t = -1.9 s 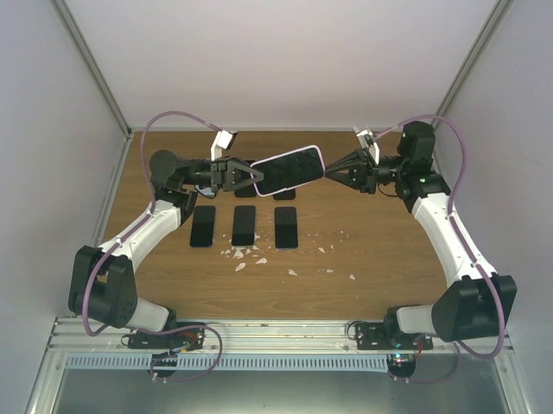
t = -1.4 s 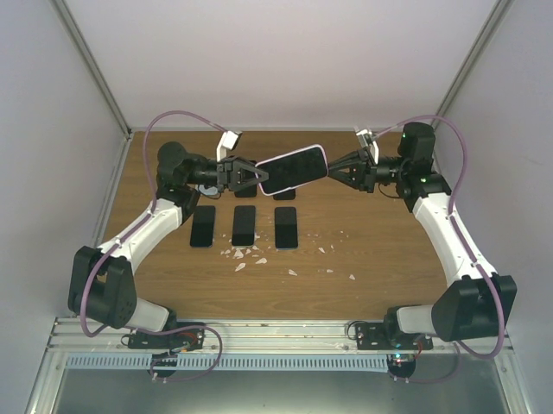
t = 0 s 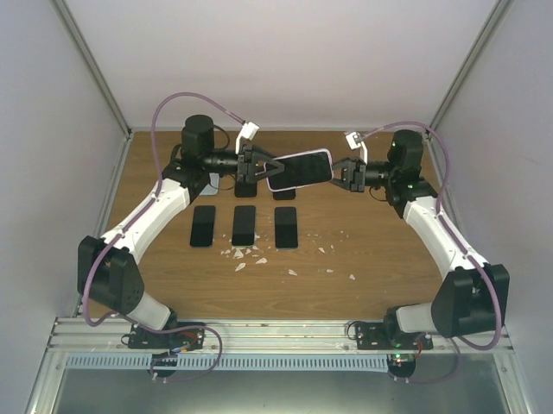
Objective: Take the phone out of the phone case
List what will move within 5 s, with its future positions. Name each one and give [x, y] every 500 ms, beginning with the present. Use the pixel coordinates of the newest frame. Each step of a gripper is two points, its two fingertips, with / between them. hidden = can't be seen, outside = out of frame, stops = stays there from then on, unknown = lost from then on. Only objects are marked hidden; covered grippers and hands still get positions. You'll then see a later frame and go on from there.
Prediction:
pink phone with black screen: [300, 170] [308, 158] [319, 146] [321, 151] [319, 163] [318, 163] [320, 162] [323, 162] [324, 160] stops
lavender phone case: [300, 170] [308, 158] [319, 147] [321, 152] [319, 163] [318, 163] [320, 162] [323, 162] [324, 160] stops
robot's left gripper: [282, 162]/[283, 168] [273, 135]/[283, 149] [280, 126]/[296, 150] [315, 143]/[323, 175] [328, 156]/[329, 179] [327, 156]/[328, 174] [329, 157]/[329, 173] [330, 159]/[330, 170] [328, 155]/[329, 167] [328, 157]/[329, 162] [327, 157]/[327, 159]
robot's right gripper: [318, 174]/[317, 173] [325, 163]/[326, 163] [335, 150]/[337, 151] [333, 161]/[334, 162] [329, 170]/[329, 172] [327, 168]/[327, 170] [328, 169]/[328, 171] [330, 167]/[331, 169] [331, 164]/[331, 166] stops

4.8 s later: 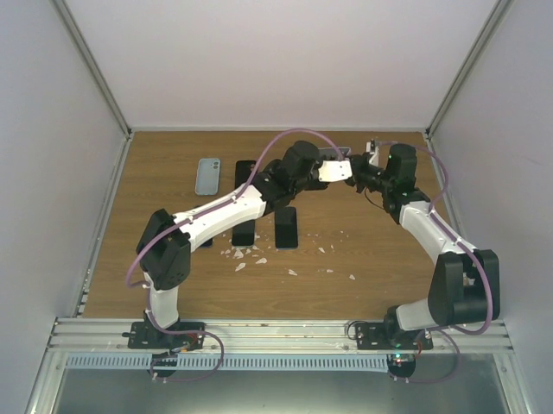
pink phone with black screen: [326, 159] [325, 156] [326, 155] [327, 153] [328, 151] [330, 149] [329, 147] [327, 146] [326, 145] [321, 142] [312, 129]
lavender phone case: [326, 159] [325, 157] [326, 156] [327, 154] [328, 152] [330, 150] [329, 148] [327, 147] [326, 147] [324, 148] [323, 152]
robot's left gripper: [327, 157]/[328, 159] [325, 156]/[326, 158] [324, 148]/[327, 156] [327, 144]/[329, 152] [328, 146]/[330, 154] [329, 144]/[331, 150] [326, 147]/[327, 149] [324, 142]/[327, 148] [324, 140]/[326, 144] [321, 139]/[323, 141] [309, 126]/[310, 127]
robot's right gripper: [330, 161]/[331, 163] [329, 161]/[330, 163] [329, 158]/[330, 160] [331, 155]/[331, 157] [331, 156]/[332, 158] [334, 153]/[335, 154] [331, 153]/[332, 154] [330, 151]/[332, 152] [328, 152]/[329, 152] [327, 153]/[328, 153] [324, 163]/[326, 164]

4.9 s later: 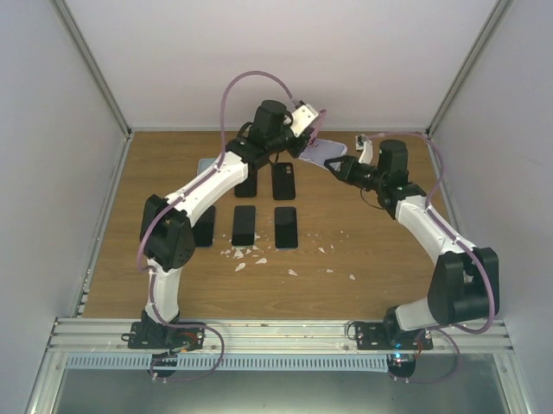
pink phone with black screen: [312, 130] [311, 125] [308, 117] [303, 213] [310, 230] [317, 229] [321, 229] [322, 229] [322, 229] [322, 232] [325, 229]
lavender phone case: [322, 153] [327, 151] [330, 156] [355, 148] [361, 146] [366, 145] stops
robot's left gripper: [309, 127]/[311, 129] [308, 121]/[310, 123] [305, 115]/[307, 117] [304, 225]/[303, 228] [309, 231]/[308, 233] [316, 234]/[315, 236] [322, 230]/[320, 232] [324, 232]/[321, 234] [328, 229]/[321, 234] [330, 231]/[316, 240] [331, 228]/[315, 237]
robot's right gripper: [325, 163]/[326, 164] [332, 165]/[333, 166] [340, 168]/[341, 169] [367, 161]/[368, 162] [368, 160]/[369, 161] [374, 159]/[375, 160] stops

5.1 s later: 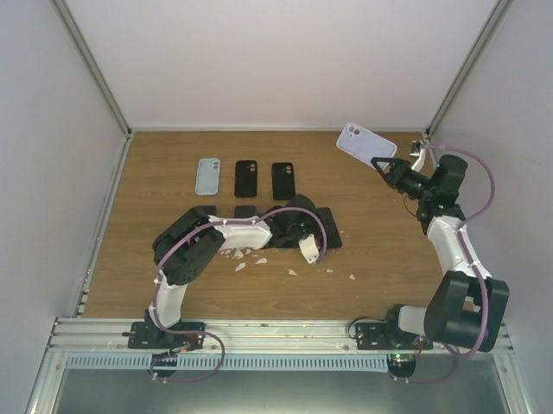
lavender phone case: [366, 145] [366, 145] [368, 117] [369, 88] [367, 66] [360, 71] [354, 77] [352, 88] [329, 109] [323, 148] [320, 165]
robot's left gripper: [331, 226]/[315, 235] [332, 220]/[315, 233] [338, 153]/[337, 183] [303, 96]/[321, 107] [320, 88]/[334, 85] [331, 92]/[343, 88] [336, 85]/[341, 84] [337, 89]/[338, 89] [313, 107]/[314, 107] [312, 143]/[312, 143] [310, 160]/[311, 160]
robot's right gripper: [373, 160]/[374, 161] [373, 160]/[374, 161] [380, 137]/[380, 138] [394, 98]/[394, 99] [373, 86]/[373, 87] [363, 89]/[363, 90] [360, 97]/[360, 98] [356, 108]/[357, 110] [364, 135]/[377, 140] [360, 157]/[381, 154] [359, 166]/[381, 163]

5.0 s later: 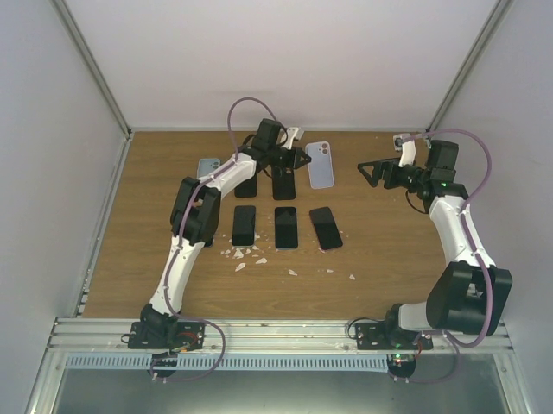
lavender phone case: [320, 165] [321, 172] [322, 173] [321, 178] [324, 185] stops
robot's left gripper: [310, 160]/[311, 161] [312, 167]/[313, 167] [314, 168]/[315, 168] [313, 176]/[314, 177] [313, 179]/[320, 182] [314, 177]/[329, 183] [317, 139]/[337, 152] [284, 137]/[305, 146] [270, 129]/[291, 137] [248, 125]/[270, 128] [185, 109]/[208, 107]
robot's right gripper: [359, 166]/[381, 163] [359, 169]/[380, 165] [358, 169]/[380, 166] [358, 169]/[380, 166] [358, 169]/[379, 166] [358, 175]/[380, 169] [363, 210]/[388, 193] [356, 231]/[375, 209] [345, 236]/[360, 212] [336, 248]/[349, 223] [335, 185]/[354, 159]

